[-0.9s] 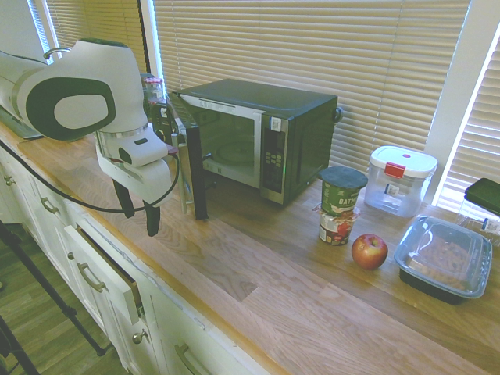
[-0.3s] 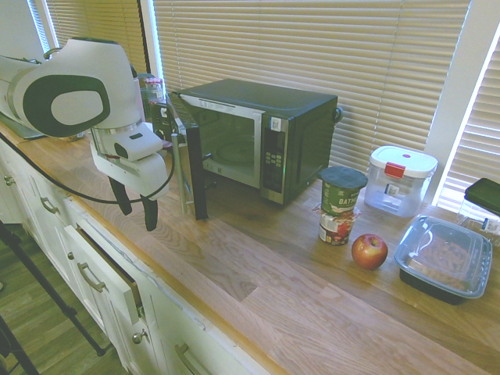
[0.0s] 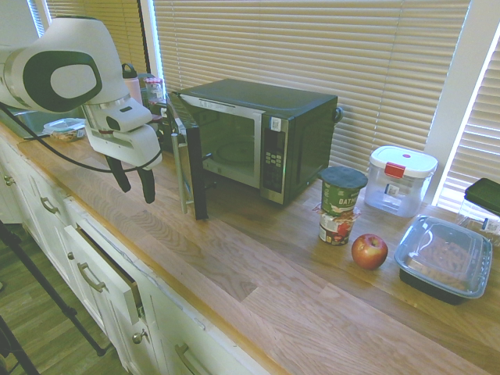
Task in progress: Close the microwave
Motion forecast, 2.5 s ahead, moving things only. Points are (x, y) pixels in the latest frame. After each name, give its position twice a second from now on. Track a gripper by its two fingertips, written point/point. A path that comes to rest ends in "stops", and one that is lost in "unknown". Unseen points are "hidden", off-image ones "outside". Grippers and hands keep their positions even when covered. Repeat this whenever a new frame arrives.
microwave door: (186, 152) (186, 152) (191, 152) (209, 147) (217, 143) (217, 143)
robot gripper: (127, 191)/(150, 203) (135, 168)/(158, 177) (162, 138)/(187, 142) (200, 131)/(223, 138) (213, 129)/(236, 137) (198, 132)/(223, 140)

